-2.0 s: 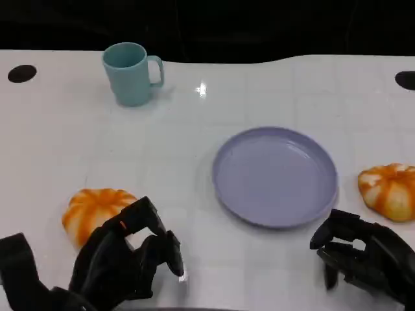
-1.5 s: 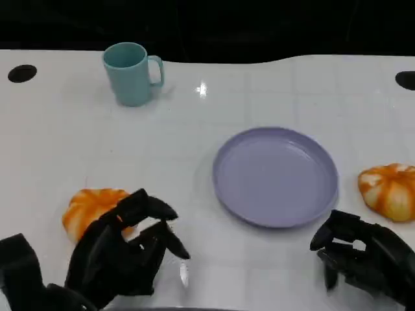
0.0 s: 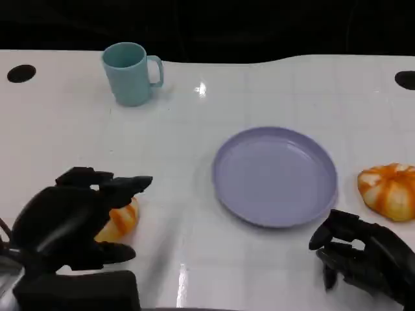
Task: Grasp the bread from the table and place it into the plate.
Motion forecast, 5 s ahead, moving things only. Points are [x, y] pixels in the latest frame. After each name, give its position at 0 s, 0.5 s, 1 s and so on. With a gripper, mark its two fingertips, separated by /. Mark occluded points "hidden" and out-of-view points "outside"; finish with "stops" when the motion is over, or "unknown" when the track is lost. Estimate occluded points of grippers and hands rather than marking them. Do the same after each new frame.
orange-striped bread roll: [101, 219] [101, 219] [101, 219] [103, 216] [111, 208] [122, 192] [141, 175] [164, 158] [191, 143] [227, 141] [257, 144]
left robot hand: [134, 254]/[152, 179] [117, 253]/[141, 181] [111, 249]/[137, 188] [112, 242]/[136, 195] [122, 229]/[141, 196] [131, 211]/[150, 185] [149, 195]/[167, 171] [173, 181]/[188, 152] [199, 169]/[213, 138] [233, 168]/[249, 137] [261, 170]/[279, 141]

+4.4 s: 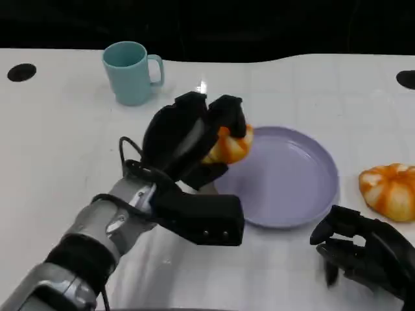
orange-striped bread roll: [220, 141] [255, 143] [267, 149] [259, 173] stops
left robot hand: [227, 167]/[242, 136] [259, 169]/[276, 140] [270, 175]/[292, 147] [260, 185]/[297, 140] [255, 183]/[296, 123] [243, 186]/[284, 125] [232, 194]/[266, 152] [220, 202]/[247, 179] [206, 221]/[229, 199] [190, 249]/[211, 214] [174, 277]/[193, 230]

